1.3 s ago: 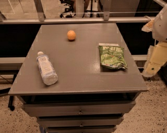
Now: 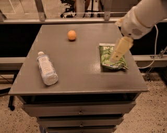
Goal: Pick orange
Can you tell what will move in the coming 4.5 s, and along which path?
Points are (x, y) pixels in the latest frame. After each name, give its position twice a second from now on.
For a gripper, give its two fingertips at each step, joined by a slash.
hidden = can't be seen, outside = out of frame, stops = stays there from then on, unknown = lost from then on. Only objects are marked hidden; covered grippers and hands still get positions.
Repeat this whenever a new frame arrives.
orange: (71, 35) (71, 35) (71, 35) (71, 35) (71, 35) (71, 35) (71, 35) (72, 35) (73, 32) (75, 29)
robot gripper: (112, 62)/(112, 54) (101, 54)/(101, 47) (92, 50)/(93, 43) (84, 48)/(85, 40) (73, 44)/(76, 35) (68, 42)/(72, 33) (65, 42)/(70, 32) (67, 39)/(71, 32) (70, 35)/(72, 29) (71, 32)/(74, 26)

